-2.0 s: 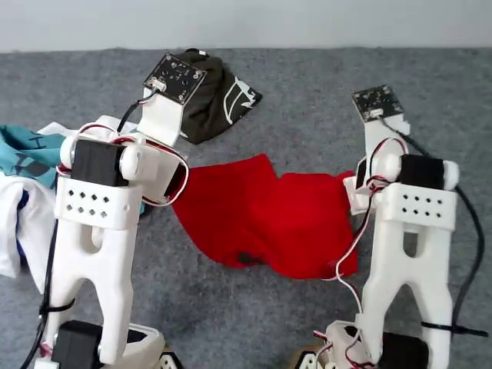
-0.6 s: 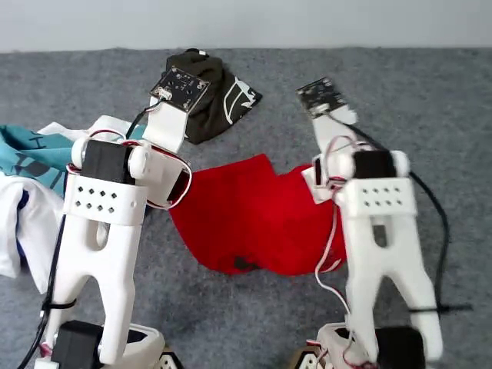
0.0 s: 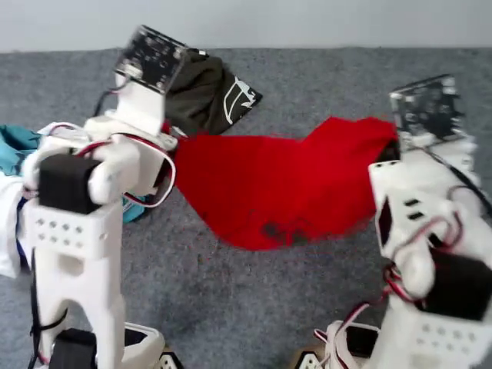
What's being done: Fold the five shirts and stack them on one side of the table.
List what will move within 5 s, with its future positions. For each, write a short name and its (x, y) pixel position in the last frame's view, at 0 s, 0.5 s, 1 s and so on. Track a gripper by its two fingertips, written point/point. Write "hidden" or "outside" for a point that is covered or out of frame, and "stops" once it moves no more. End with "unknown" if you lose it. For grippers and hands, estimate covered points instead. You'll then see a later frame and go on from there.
red T-shirt: (283, 181) (284, 169) (258, 231) (269, 223) (258, 209) (248, 196) (249, 213) stops
left gripper: (163, 129)/(172, 132) (92, 119)/(109, 123) (4, 145)/(29, 140) (17, 129)/(42, 125) (76, 101)/(92, 100) (135, 74)/(143, 75) (157, 114)/(162, 115) (160, 121)/(165, 122) stops
right gripper: (392, 141)/(403, 140) (466, 137)/(489, 146) (490, 215)/(490, 238) (490, 220)/(490, 243) (475, 141)/(484, 153) (460, 63)/(477, 63) (363, 109)/(380, 105) (273, 135)/(289, 128) (248, 156)/(264, 148) (251, 158)/(256, 155) (258, 152)/(263, 149)

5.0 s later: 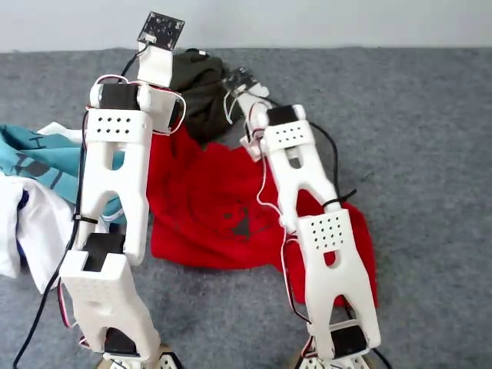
red T-shirt: (251, 213) (252, 198) (264, 176) (285, 159) (296, 172) (301, 188) (287, 173) (273, 176) (266, 185) (266, 196) (266, 214)
left gripper: (160, 121)/(165, 123) (156, 108)/(161, 110) (147, 86)/(154, 88) (127, 70)/(138, 72) (102, 78)/(117, 82) (93, 82)/(109, 86) (119, 84)/(132, 87) (142, 105)/(151, 107) (155, 138)/(161, 140) (144, 156)/(150, 158) (143, 186)/(148, 188)
right gripper: (258, 152)/(263, 149) (295, 109)/(301, 106) (353, 57)/(363, 55) (422, 32)/(438, 31) (459, 85)/(481, 90) (483, 117)/(490, 126) (433, 40)/(446, 40) (386, 47)/(396, 46) (358, 78)/(364, 76) (363, 99)/(370, 98) (367, 147)/(374, 146)

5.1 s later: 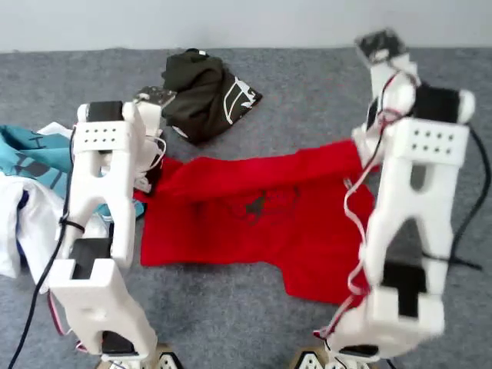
red T-shirt: (266, 218) (266, 223) (266, 223) (266, 224) (266, 226) (266, 226) (265, 226) (265, 226) (270, 225) (292, 222) (297, 221)
left gripper: (143, 193)/(148, 194) (147, 218)/(152, 220) (146, 220)/(152, 222) (155, 237)/(161, 239) (161, 243)/(166, 245) (145, 242)/(156, 246) (128, 241)/(143, 247) (126, 241)/(141, 248) (126, 242)/(140, 248) (125, 242)/(139, 249) (119, 216)/(135, 221)
right gripper: (368, 158)/(375, 157) (353, 244)/(359, 241) (356, 257)/(362, 253) (362, 265)/(368, 262) (355, 274)/(362, 272) (359, 261)/(371, 259) (363, 236)/(382, 234) (359, 217)/(374, 216) (367, 222)/(373, 222) (394, 216)/(400, 215) (408, 214)/(421, 214)

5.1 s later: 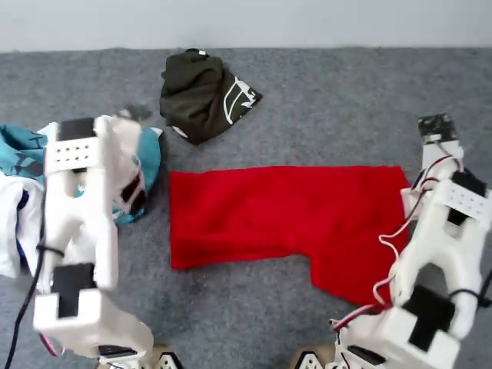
left gripper: (118, 209)/(134, 214) (167, 221)/(184, 229) (168, 246)/(183, 256) (161, 233)/(177, 241) (152, 198)/(168, 205) (160, 195)/(175, 203) (176, 195)/(185, 200) (174, 187)/(179, 190) (165, 179)/(171, 181) (175, 188)/(181, 190) (186, 225)/(192, 228)
right gripper: (410, 214)/(425, 214) (414, 211)/(431, 211) (414, 215)/(430, 215) (414, 215)/(430, 215) (414, 215)/(430, 215) (411, 220)/(428, 220) (411, 221)/(427, 221) (411, 221)/(427, 221) (411, 221)/(427, 221) (401, 245)/(418, 244) (379, 286)/(396, 284)

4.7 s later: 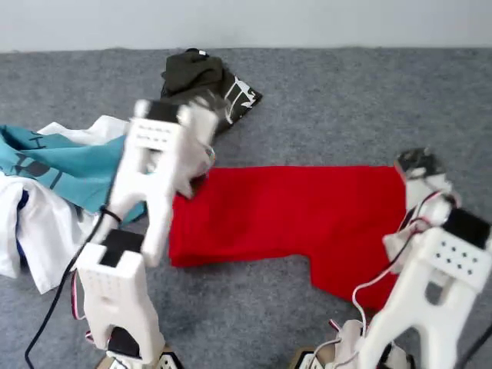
red T-shirt: (297, 221) (297, 221) (297, 221) (297, 221) (297, 221) (296, 219) (295, 218) (293, 216) (291, 214) stops
left gripper: (182, 194)/(188, 198) (188, 245)/(194, 248) (188, 246)/(194, 249) (188, 246)/(194, 249) (188, 246)/(194, 249) (188, 247)/(194, 250) (188, 247)/(194, 250) (188, 247)/(194, 250) (188, 247)/(194, 250) (187, 249)/(193, 252) (186, 251)/(191, 254)
right gripper: (394, 261)/(411, 259) (368, 302)/(385, 301) (375, 310)/(391, 308) (376, 309)/(387, 307) (377, 307)/(383, 306) (372, 290)/(379, 289) (369, 275)/(375, 274) (368, 253)/(375, 252) (369, 229)/(375, 229) (370, 211)/(376, 210) (372, 199)/(379, 199)

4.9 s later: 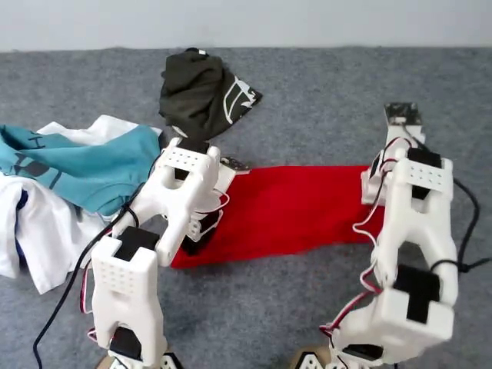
right gripper: (371, 198)/(377, 198) (374, 203)/(383, 203) (376, 208)/(389, 208) (366, 256)/(380, 254) (347, 268)/(362, 264) (336, 252)/(347, 249) (329, 229)/(339, 225) (332, 220)/(345, 216) (337, 229)/(350, 225) (319, 229)/(331, 224) (314, 229)/(325, 224)

